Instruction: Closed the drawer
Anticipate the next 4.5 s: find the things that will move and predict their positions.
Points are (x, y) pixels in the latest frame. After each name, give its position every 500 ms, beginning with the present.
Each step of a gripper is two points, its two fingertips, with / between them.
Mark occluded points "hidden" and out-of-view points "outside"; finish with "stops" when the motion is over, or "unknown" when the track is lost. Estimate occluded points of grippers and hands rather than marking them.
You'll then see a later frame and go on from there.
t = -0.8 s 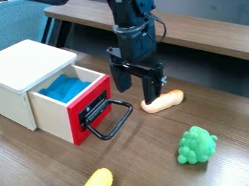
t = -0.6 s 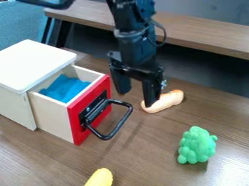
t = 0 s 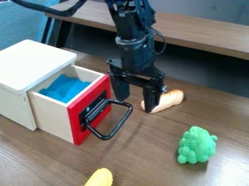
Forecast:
wooden drawer with red front and black handle: (68, 101) (68, 101) (68, 100) (58, 96) (52, 94) (41, 90) (35, 88) (34, 87) (37, 89) (37, 89)
black robot gripper: (122, 100)/(149, 111) (103, 108)/(130, 117) (95, 112)/(121, 122) (83, 110)/(109, 119) (74, 108)/(99, 117) (60, 105)/(85, 116) (55, 104)/(79, 116) (53, 105)/(77, 116) (74, 108)/(98, 119) (89, 110)/(114, 121)

